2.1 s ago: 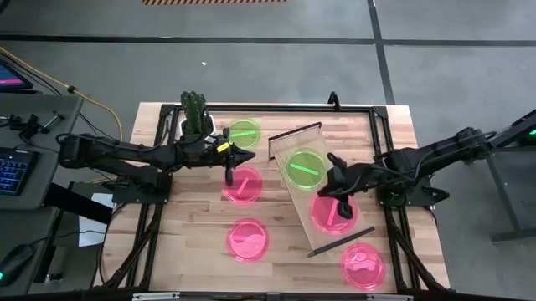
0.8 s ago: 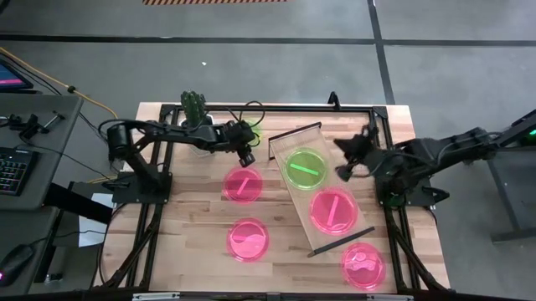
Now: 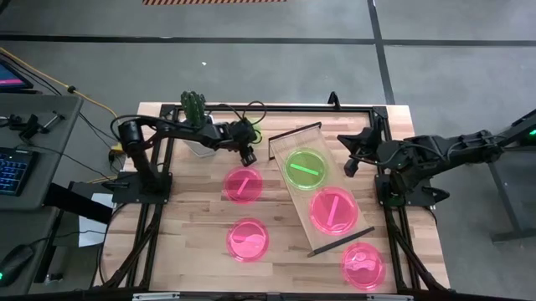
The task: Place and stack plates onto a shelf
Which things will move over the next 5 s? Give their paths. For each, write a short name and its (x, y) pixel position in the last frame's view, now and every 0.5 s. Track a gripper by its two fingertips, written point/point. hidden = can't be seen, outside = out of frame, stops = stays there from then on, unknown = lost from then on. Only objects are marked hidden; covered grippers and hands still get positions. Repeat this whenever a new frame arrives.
green plate: (244, 134) (244, 134) (244, 131) (246, 123) (265, 123) (294, 147) (305, 165) (306, 169) (307, 168) (308, 163) (310, 160)
robot's left gripper: (249, 143)/(252, 149) (249, 142)/(251, 147) (248, 143)/(248, 143) (248, 135)/(248, 135) (261, 137)/(261, 137) (288, 169)/(288, 169) (293, 188)/(293, 188) (295, 183)/(294, 183) (297, 179)/(296, 182) (297, 167)/(295, 173) (294, 166)/(292, 174)

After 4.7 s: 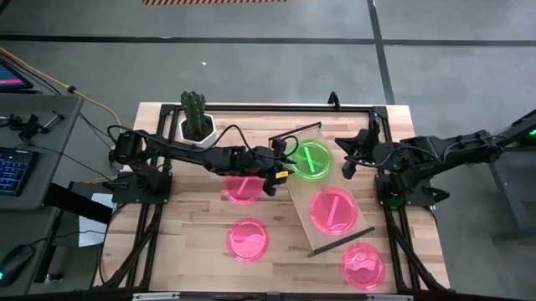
pink plate: (242, 185) (242, 185) (242, 185) (242, 185) (242, 185) (242, 185) (242, 185) (242, 185) (242, 183) (242, 180) (242, 169)
robot's left gripper: (296, 163)/(294, 171) (291, 171)/(289, 178) (263, 155)/(262, 164) (250, 153)/(249, 161) (250, 153)/(250, 161) (250, 152)/(250, 160) (249, 157)/(249, 165) (240, 195)/(239, 202) (240, 198)/(239, 205) (240, 190)/(240, 194) (237, 189)/(237, 189)
robot's right gripper: (335, 140)/(335, 140) (334, 142)/(334, 142) (339, 146)/(339, 146) (331, 154)/(331, 154) (326, 159)/(326, 159) stops

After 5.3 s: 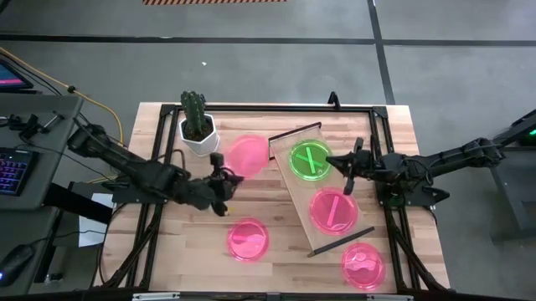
pink plate: (248, 156) (303, 183) (323, 205) (329, 207) (330, 207) (332, 208) stops
robot's left gripper: (245, 176)/(245, 176) (286, 200)/(286, 200) (301, 215)/(301, 215) (305, 215)/(305, 215) (308, 213)/(307, 214) (315, 205)/(312, 208) (290, 182)/(287, 187) (255, 167)/(253, 173) (247, 187)/(245, 194) (240, 212)/(242, 219) (240, 220)/(242, 227)
robot's right gripper: (326, 159)/(326, 159) (333, 146)/(333, 146) (334, 143)/(334, 143) (333, 144)/(333, 144) (333, 144)/(333, 144) (333, 144)/(333, 144) (331, 147)/(331, 147) (331, 145)/(331, 145) (330, 146)/(330, 146) stops

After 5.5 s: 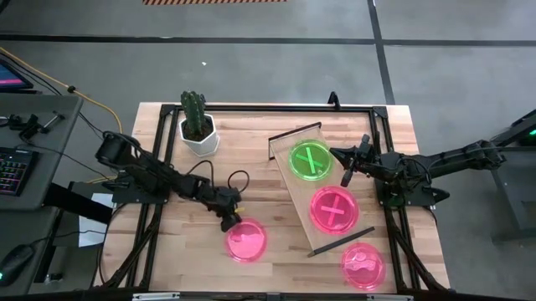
pink plate: (245, 240) (255, 212) (288, 189) (319, 188) (328, 190) (330, 199) (329, 202) (328, 207) stops
robot's left gripper: (241, 221)/(241, 221) (249, 193)/(249, 193) (283, 167)/(283, 167) (317, 168)/(317, 168) (324, 166)/(324, 166) (327, 176)/(327, 176) (328, 174)/(327, 178) (321, 162)/(320, 169) (296, 165)/(294, 171) (279, 166)/(277, 172) (279, 179)/(276, 185)
robot's right gripper: (330, 150)/(330, 150) (330, 150)/(330, 150) (332, 143)/(332, 143) (333, 141)/(333, 141) (333, 141)/(333, 141) (333, 141)/(333, 141) (334, 140)/(334, 140) (335, 139)/(335, 139) (332, 163)/(332, 157) (321, 219)/(318, 207) (323, 280)/(326, 268)

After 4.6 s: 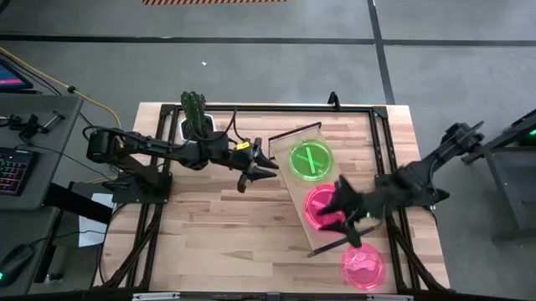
green plate: (311, 160) (311, 160) (311, 160) (311, 160) (311, 160) (311, 160) (311, 160) (311, 160) (311, 160) (311, 154) (310, 145)
green plate: (311, 160) (311, 160) (311, 160) (311, 160) (311, 160) (311, 160) (311, 160) (311, 160) (311, 160) (311, 154) (310, 145)
pink plate: (328, 208) (328, 208) (328, 208) (328, 208) (328, 208) (328, 208) (328, 208) (328, 208) (328, 208) (327, 202) (324, 192)
pink plate: (328, 207) (328, 207) (328, 207) (328, 207) (328, 207) (328, 207) (328, 207) (328, 207) (328, 207) (327, 201) (324, 191)
pink plate: (363, 266) (363, 266) (363, 266) (363, 266) (358, 267) (345, 271) (332, 274) (325, 276) (324, 277) (314, 270) (300, 259)
pink plate: (328, 208) (328, 208) (328, 208) (328, 208) (328, 208) (328, 208) (328, 208) (328, 208) (328, 208) (327, 202) (324, 192)
wooden shelf with black legs: (319, 187) (319, 187) (319, 187) (319, 187) (319, 187) (319, 187) (319, 187) (319, 187) (319, 187) (318, 182) (317, 172)
robot's left gripper: (279, 169)/(277, 175) (278, 183)/(275, 189) (278, 188)/(275, 194) (279, 186)/(276, 193) (279, 186)/(276, 193) (278, 187)/(276, 193) (278, 187)/(276, 194) (278, 187)/(276, 194) (274, 196)/(270, 202) (265, 208)/(260, 214) (265, 208)/(259, 214)
robot's right gripper: (319, 228)/(317, 216) (328, 291)/(332, 279) (345, 289)/(354, 281) (341, 284)/(350, 277) (347, 278)/(354, 273) (353, 280)/(353, 280) (331, 292)/(331, 292) (324, 291)/(324, 291) (320, 283)/(320, 283) (322, 286)/(322, 286) (298, 274)/(298, 274)

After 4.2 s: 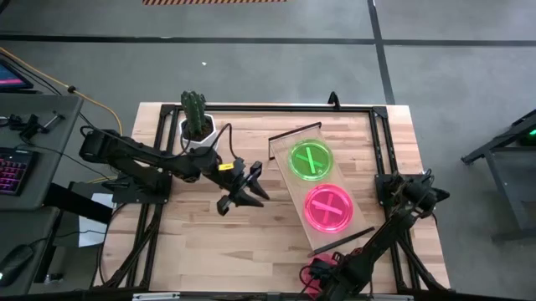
green plate: (311, 160) (310, 151) (310, 142) (310, 136) stops
green plate: (311, 160) (310, 151) (310, 142) (310, 136) stops
pink plate: (328, 208) (326, 198) (323, 188) (322, 182) stops
pink plate: (328, 207) (326, 197) (323, 187) (322, 181) stops
pink plate: (323, 277) (308, 265) (294, 254) (285, 247) (284, 247) (284, 247) (284, 247) (283, 246) (277, 244) (269, 241) (262, 229)
pink plate: (328, 208) (326, 198) (323, 188) (322, 182) stops
wooden shelf with black legs: (319, 187) (317, 178) (316, 169) (315, 163) stops
robot's left gripper: (269, 200)/(264, 206) (265, 208)/(259, 214) (265, 208)/(259, 214) (265, 208)/(259, 214) (267, 215)/(263, 221) (278, 233)/(276, 239) (282, 242)/(281, 247) (275, 241)/(275, 241) (266, 237)/(266, 237) (259, 232)/(259, 232) (252, 223)/(252, 223)
robot's right gripper: (323, 286)/(323, 286) (312, 289)/(312, 289) (291, 266)/(291, 266) (279, 256)/(279, 256) (315, 261)/(315, 261) (343, 244)/(343, 244) (339, 228)/(339, 228) (339, 230)/(339, 230) (338, 231)/(338, 231) (334, 234)/(334, 234) (325, 240)/(325, 240)

